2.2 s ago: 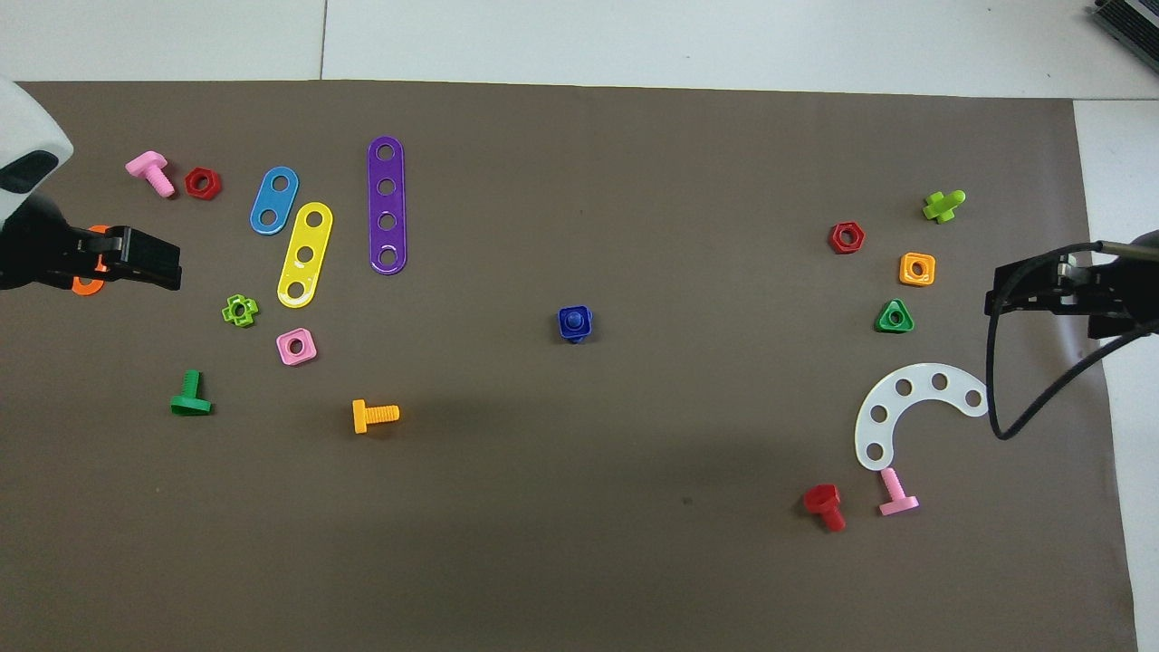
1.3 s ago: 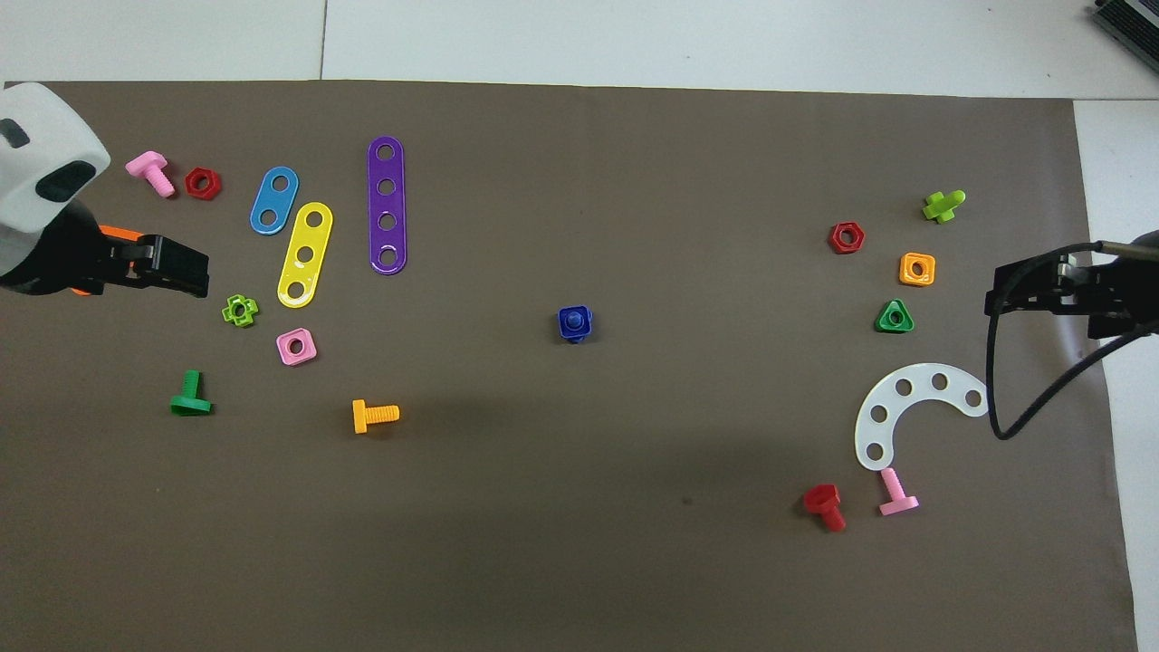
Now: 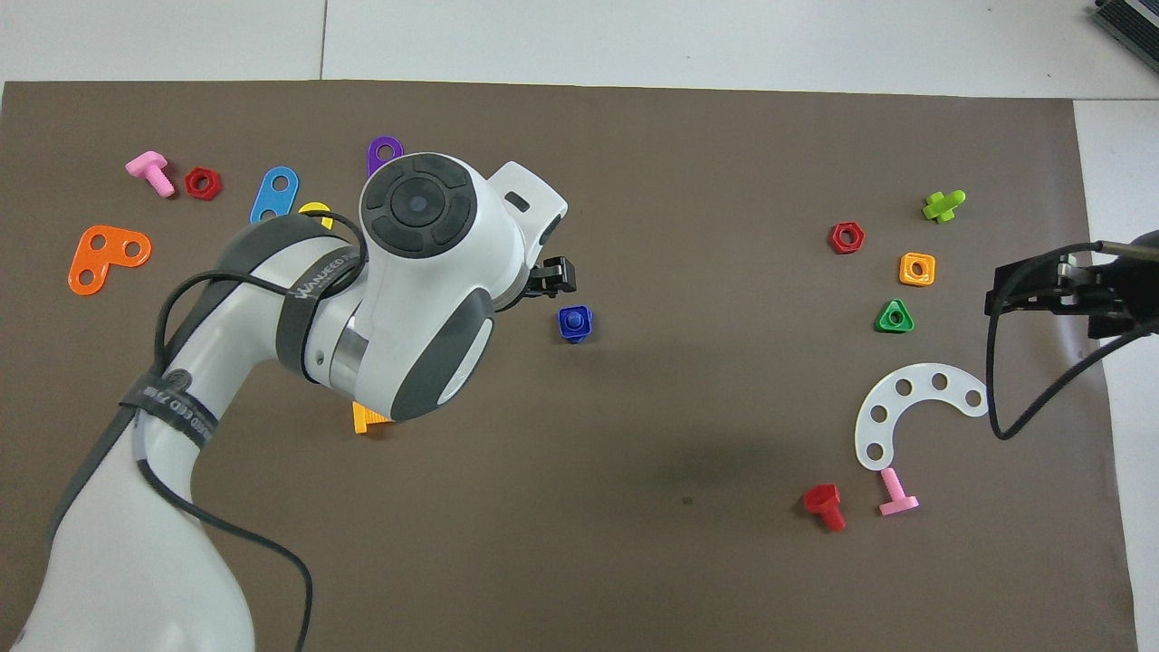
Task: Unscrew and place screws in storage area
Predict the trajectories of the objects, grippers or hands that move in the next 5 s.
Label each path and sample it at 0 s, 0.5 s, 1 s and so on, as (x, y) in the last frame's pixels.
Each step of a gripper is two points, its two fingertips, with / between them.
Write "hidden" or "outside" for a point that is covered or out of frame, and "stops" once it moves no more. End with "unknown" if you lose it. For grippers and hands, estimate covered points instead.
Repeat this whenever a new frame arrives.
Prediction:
robot's left gripper: (547, 285)/(472, 293) (590, 285)/(523, 290) (602, 295)/(539, 298) (603, 306)/(543, 307) (601, 315)/(545, 314) (598, 316)/(548, 315) (593, 319)/(551, 318) stops

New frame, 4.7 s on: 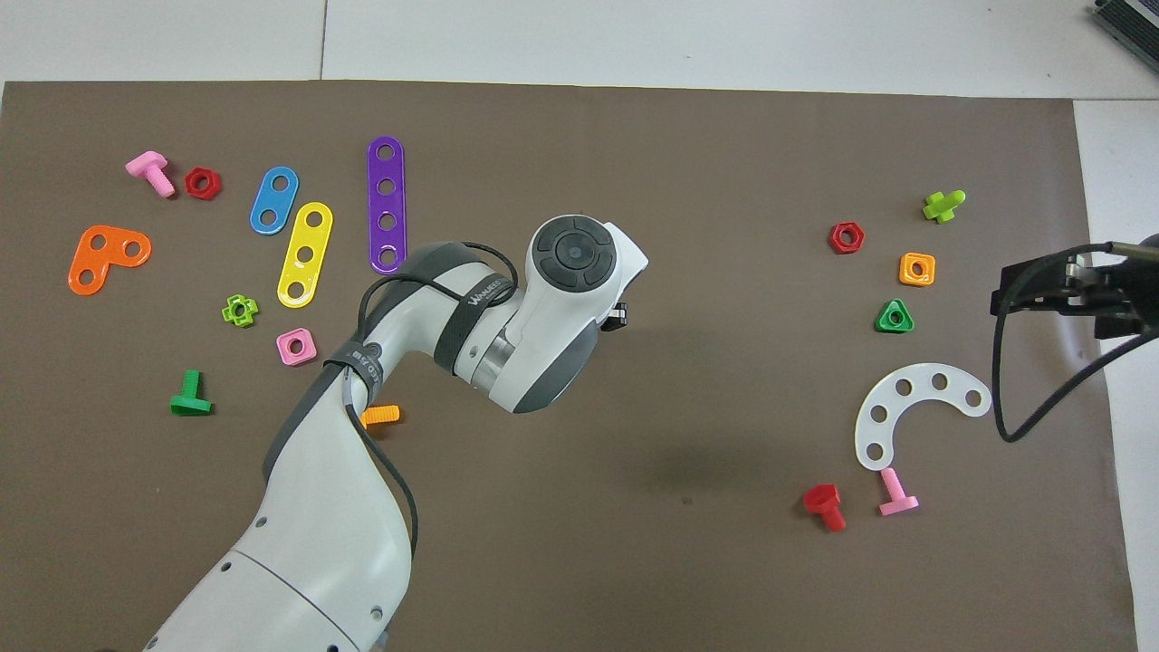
blue square nut: hidden hidden (491, 268) (416, 286) (387, 313) (375, 318) stops
robot's left gripper: (584, 323)/(553, 322) (586, 303)/(552, 305) (510, 265)/(476, 265) (404, 281)/(372, 276) (400, 315)/(370, 308) (383, 318)/(352, 309) (393, 317)/(342, 303) (333, 282)/(268, 270) (214, 281)/(140, 277) (138, 265)/(42, 264) (158, 266)/(60, 267)
robot's right gripper: (1097, 324)/(998, 303) (1094, 324)/(996, 304) (1094, 302)/(996, 289) (1072, 304)/(974, 290) (763, 303)/(683, 287) (628, 323)/(561, 316) (601, 334)/(549, 333) (594, 327)/(556, 329) stops

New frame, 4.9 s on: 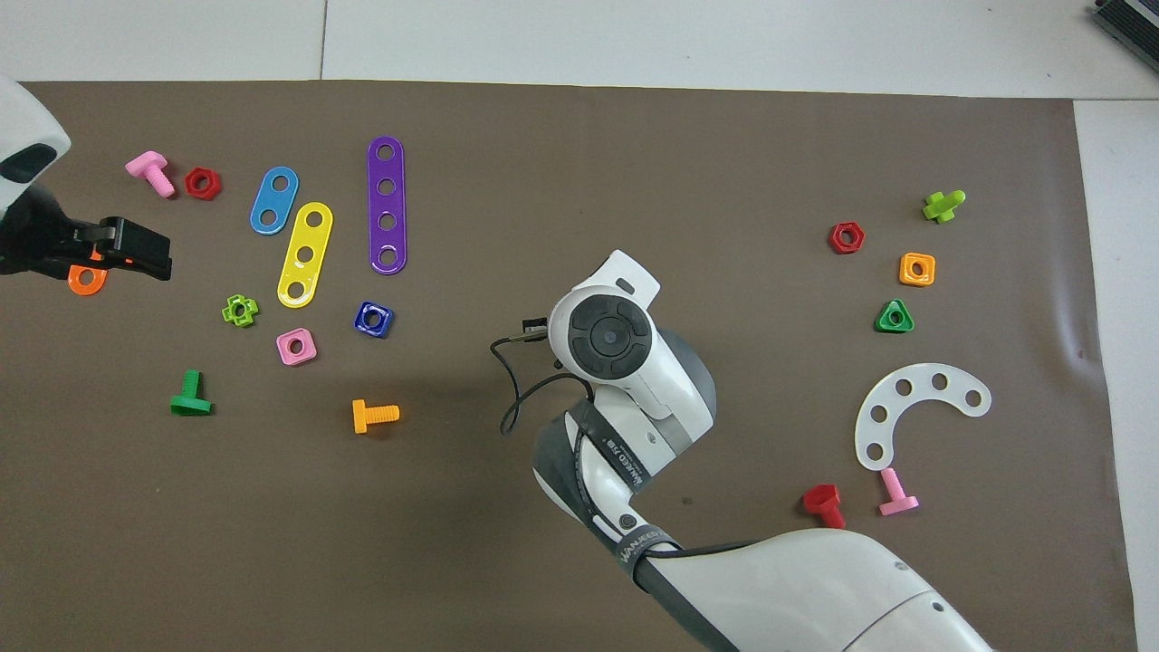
blue triangle-head screw: hidden hidden hidden hidden (864, 275) (861, 292) (855, 307) (849, 310) stops
robot's right gripper: (587, 322)/(561, 325) (588, 319)/(563, 322) (585, 320)/(566, 322) (595, 305)/(581, 306) (802, 248)/(786, 248) (882, 290)/(868, 288) (868, 307)/(855, 305) (861, 304)/(848, 302) (884, 299)/(833, 290) (1015, 286)/(935, 269) (1135, 323)/(1034, 300)

